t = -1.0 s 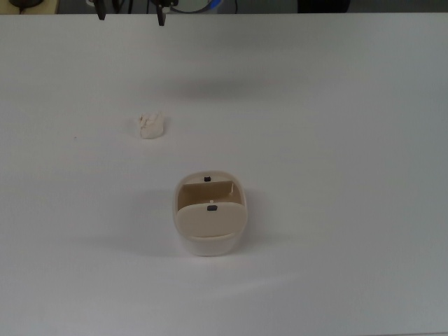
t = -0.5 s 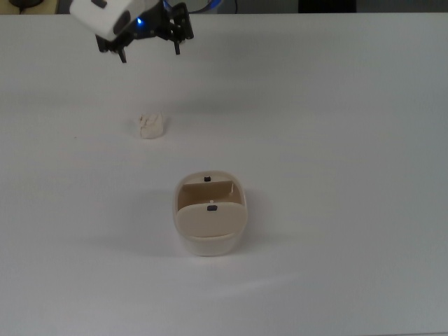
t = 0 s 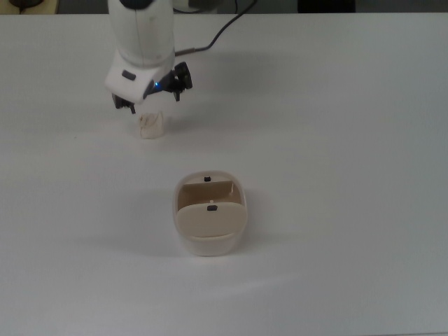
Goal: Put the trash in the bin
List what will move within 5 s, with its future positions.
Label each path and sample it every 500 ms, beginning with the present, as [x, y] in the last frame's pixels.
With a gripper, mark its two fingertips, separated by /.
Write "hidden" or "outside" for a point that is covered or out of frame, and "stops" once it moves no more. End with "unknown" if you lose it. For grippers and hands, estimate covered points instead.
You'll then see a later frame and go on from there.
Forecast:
crumpled white paper: [151, 126] [151, 126] [151, 127] [156, 138] [187, 166] [202, 196] [210, 207] [215, 205] stops
gripper: [136, 110]/[177, 99] [139, 125]/[170, 115] [145, 131]/[161, 126] [147, 136]/[163, 133] [179, 169]/[197, 164] [176, 190]/[216, 183] [169, 142]/[217, 131] [133, 60]/[185, 53] [121, 45]/[174, 45] [117, 32]/[171, 32] [116, 31]/[171, 32]

